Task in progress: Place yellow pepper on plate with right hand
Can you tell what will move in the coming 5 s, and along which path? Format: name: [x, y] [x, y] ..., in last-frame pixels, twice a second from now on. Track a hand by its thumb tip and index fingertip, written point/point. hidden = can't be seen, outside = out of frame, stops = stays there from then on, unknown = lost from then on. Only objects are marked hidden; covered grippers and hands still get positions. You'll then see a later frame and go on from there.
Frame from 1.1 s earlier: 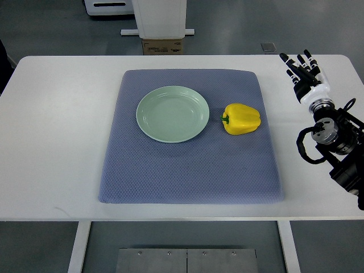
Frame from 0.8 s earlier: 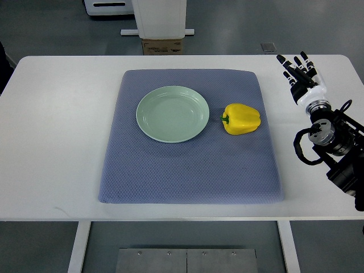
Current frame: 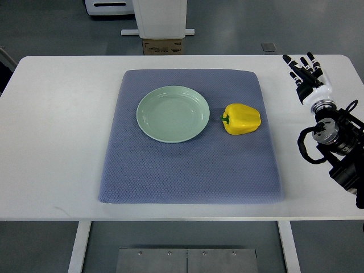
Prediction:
yellow bell pepper: [242, 119] [242, 119] [242, 119] [242, 119] [242, 119] [242, 119] [242, 119] [241, 118] [237, 118] [236, 113] [225, 103]
right robot hand: [284, 56]/[309, 53] [290, 59]/[315, 54] [271, 58]/[297, 38] [260, 88]/[278, 56] [250, 117]/[258, 75] [242, 138]/[243, 90] [245, 135]/[242, 89] [242, 135]/[236, 97] [237, 134]/[231, 102] [235, 128]/[231, 96] [225, 119]/[221, 86]

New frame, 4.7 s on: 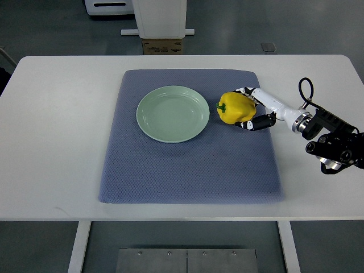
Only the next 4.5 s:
yellow bell pepper: [236, 108] [217, 100] [181, 112] [176, 109] [177, 116] stops
right robot hand: [235, 124]/[233, 92] [217, 116]/[212, 83] [182, 128]/[175, 95] [177, 125]/[172, 92] [180, 113]/[181, 65] [201, 93]/[210, 51] [234, 70]/[251, 46] [261, 51]/[284, 43] [264, 54]/[284, 51] [266, 56]/[284, 57]

